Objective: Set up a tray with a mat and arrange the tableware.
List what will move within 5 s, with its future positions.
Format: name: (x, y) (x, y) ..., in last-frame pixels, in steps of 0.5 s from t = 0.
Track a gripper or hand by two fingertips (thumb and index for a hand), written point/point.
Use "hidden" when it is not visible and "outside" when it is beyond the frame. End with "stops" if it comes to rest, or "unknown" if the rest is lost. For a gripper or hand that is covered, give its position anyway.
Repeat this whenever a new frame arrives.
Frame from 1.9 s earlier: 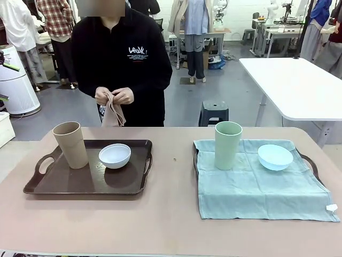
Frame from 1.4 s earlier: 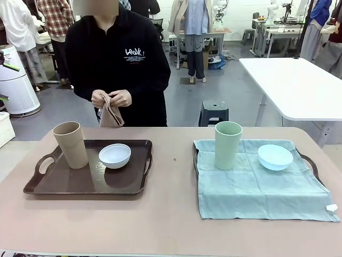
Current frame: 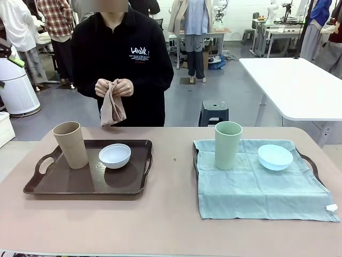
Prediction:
beige cloth mat: (112, 105) (114, 104) (107, 97) (103, 84) (107, 85) (112, 85) (114, 85) (112, 87) (109, 94) (110, 97) (114, 94)
hand on the left: (111, 83)/(108, 87) (101, 78)/(100, 82) (90, 65)/(88, 69) (92, 45)/(94, 51) (97, 48)/(98, 54) (102, 51)/(103, 57) (102, 53)/(103, 58) (96, 53)/(98, 57) (98, 54)/(99, 58) (106, 57)/(106, 62) (107, 54)/(109, 59)
hand on the right: (116, 81)/(113, 88) (127, 78)/(121, 82) (135, 86)/(133, 92) (125, 92)/(126, 97) (117, 75)/(117, 80) (110, 59)/(109, 63) (111, 50)/(109, 54) (119, 52)/(117, 56) outside outside outside
robot's left gripper: (22, 65)/(4, 84) (9, 60)/outside (23, 72)/(12, 73) (25, 94)/(34, 88) (24, 94)/(33, 88) outside/(13, 90) outside/(21, 103) (18, 122)/(37, 108) (33, 139)/(50, 126) (31, 141)/(50, 129) (39, 146)/(55, 134)
robot's right gripper: outside (305, 87)/(275, 77) (269, 95)/(240, 92) (194, 112)/(165, 114) (210, 102)/(180, 103) (183, 114)/(153, 115) (165, 114)/(136, 115) (156, 128)/(128, 131) (139, 137)/(113, 141) (138, 137)/(112, 140) (144, 147)/(120, 150)

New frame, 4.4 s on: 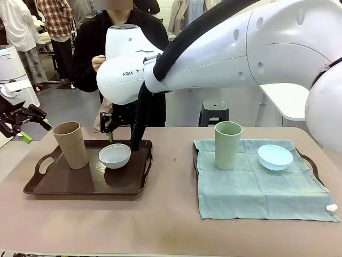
tall brown cup: (71, 145) (71, 145) (71, 145) (72, 145) (72, 145) (73, 145) (74, 146) (73, 146) (62, 132) (42, 106) (35, 98)
white bowl: (115, 156) (115, 156) (115, 156) (115, 156) (115, 156) (115, 156) (116, 156) (116, 155) (111, 143) (103, 125) (102, 120)
beige cloth mat: (110, 98) (113, 95) (115, 95) (116, 97) (117, 99) (115, 103) (113, 105) (114, 106) (119, 104) (118, 101) (104, 114)
hand on the left: (106, 58)/(106, 62) (107, 54)/(108, 60) (109, 59)/(109, 64) (110, 63)/(109, 68) (111, 67)/(110, 72) (108, 69)/(106, 75) (98, 68)/(98, 76) (93, 66)/(93, 74) (86, 59)/(88, 68) (70, 59)/(74, 67) (48, 89)/(52, 96)
hand on the right: outside outside outside outside outside outside (132, 67)/(131, 72) (144, 69)/(142, 75) (150, 70)/(147, 76) outside (159, 96)/(156, 103)
robot's left gripper: (31, 142)/(50, 129) (35, 144)/(53, 132) (49, 153)/(64, 140) (61, 151)/(73, 138) (67, 154)/(79, 141) (71, 154)/(80, 144) (72, 153)/(80, 145) (75, 152)/(79, 147) (62, 146)/(73, 135) (32, 110)/(47, 95) (33, 113)/(48, 99)
robot's right gripper: (138, 136)/(112, 140) (144, 145)/(120, 149) (143, 150)/(119, 154) (143, 152)/(120, 156) (140, 150)/(117, 153) (138, 156)/(126, 157) (133, 156)/(130, 156) (130, 153)/(129, 154) (129, 145)/(128, 145) (122, 118)/(120, 118) (124, 120)/(122, 120)

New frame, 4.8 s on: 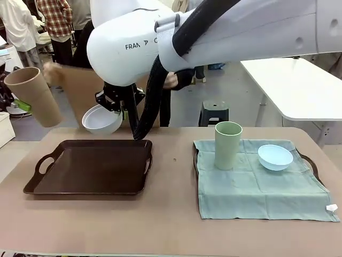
tall brown cup: (34, 96) (36, 100) (37, 101) (37, 101) (37, 101) (37, 101) (39, 105) (58, 129) (62, 134) (65, 140) (69, 144)
white bowl: (102, 119) (102, 121) (102, 122) (102, 122) (102, 122) (102, 122) (104, 124) (113, 139) (114, 145) (116, 150) (117, 155)
beige cloth mat: (110, 103) (96, 132) (86, 153) (84, 171) (86, 174) stops
hand on the left: (58, 65)/(60, 73) (35, 124)/(40, 131) (15, 159)/(14, 161) (16, 166)/(10, 178) (58, 143)/(50, 149) (72, 134)/(65, 136) outside outside outside outside outside
hand on the right: (165, 76)/(162, 82) (150, 126)/(147, 134) (141, 157)/(138, 164) (136, 162)/(138, 171) (146, 142)/(152, 150) (152, 135)/(155, 140) (162, 126)/(167, 130) (168, 127)/(172, 132) (172, 127)/(175, 132) (176, 127)/(179, 131) (180, 126)/(184, 131)
robot's left gripper: (30, 109)/(45, 94) (33, 113)/(48, 99) (33, 113)/(48, 98) (33, 113)/(48, 98) (33, 113)/(48, 98) (33, 113)/(48, 98) (35, 117)/(50, 103) (53, 139)/(67, 127) (53, 142)/(67, 129) (60, 153)/(74, 140) (65, 154)/(78, 141)
robot's right gripper: (123, 118)/(121, 118) (122, 119)/(121, 119) (121, 119)/(120, 119) (122, 119)/(120, 119) (122, 119)/(120, 119) (122, 119)/(120, 119) (123, 121)/(122, 122) (130, 137)/(129, 137) (130, 138)/(128, 138) (130, 148)/(129, 148) (132, 154)/(131, 154)

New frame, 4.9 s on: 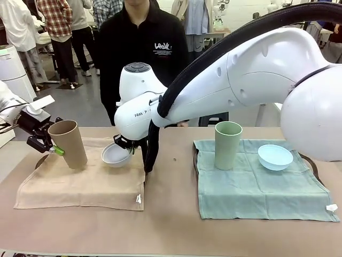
hand on the right: (178, 126)/(182, 131) (188, 126)/(191, 130) (191, 126)/(194, 130) (188, 126)/(191, 130) (187, 126)/(190, 130) outside outside outside outside (186, 126)/(190, 130) (186, 126)/(190, 130)
robot's left gripper: (64, 154)/(77, 141) (68, 156)/(82, 141) (66, 154)/(79, 139) (54, 152)/(65, 139) (35, 131)/(40, 120) (40, 116)/(37, 106) (40, 119)/(37, 109) (41, 119)/(37, 109) (64, 102)/(43, 91) (70, 101)/(48, 93) (62, 76)/(45, 85)
robot's right gripper: (132, 153)/(131, 153) (139, 152)/(125, 155) (139, 146)/(126, 148) (142, 127)/(120, 131) (154, 121)/(130, 125) (158, 105)/(130, 110) (159, 106)/(132, 111) (158, 107)/(131, 112) (194, 92)/(164, 92) (199, 95)/(169, 91) (263, 79)/(238, 61)

